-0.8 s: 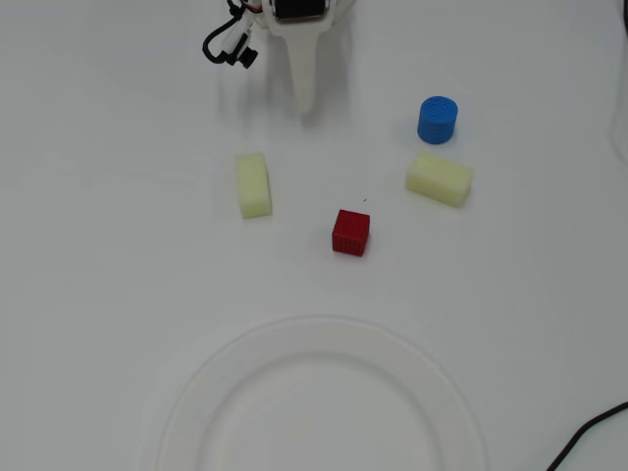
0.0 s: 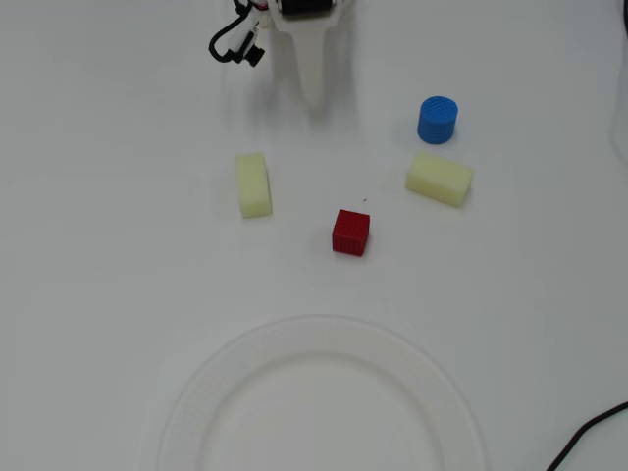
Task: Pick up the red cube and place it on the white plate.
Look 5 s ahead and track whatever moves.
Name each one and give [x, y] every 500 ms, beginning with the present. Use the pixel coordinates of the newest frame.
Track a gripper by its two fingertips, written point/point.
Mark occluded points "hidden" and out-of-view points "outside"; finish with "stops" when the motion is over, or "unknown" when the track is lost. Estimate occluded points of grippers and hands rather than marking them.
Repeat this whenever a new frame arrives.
red cube: [350, 233] [350, 233] [350, 233] [350, 233] [350, 228] [355, 178] [330, 185] [341, 299] [344, 393] [346, 449] [346, 449]
gripper: [316, 90]/[316, 90] [375, 68]/[375, 68] [387, 157]/[381, 206] [351, 206]/[335, 259] [358, 221]/[356, 230] [362, 188]/[362, 189] [338, 189]/[338, 188] [343, 301]/[344, 301] [311, 340]/[312, 350] [307, 229]/[286, 283] [294, 77]/[270, 90]

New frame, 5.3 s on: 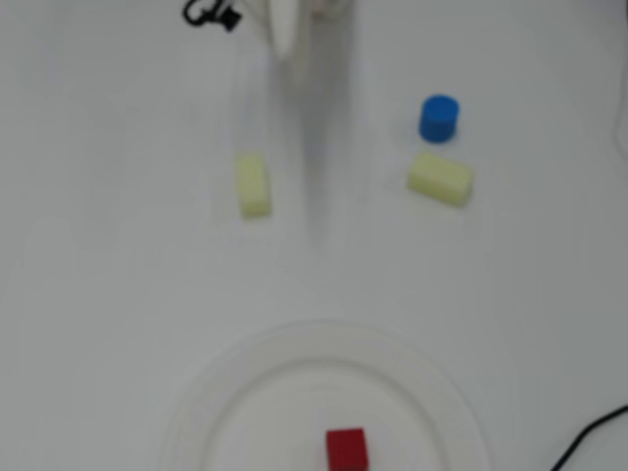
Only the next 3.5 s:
gripper: [298, 64]/[284, 67] [291, 113]/[284, 132] [311, 106]/[311, 106] stops

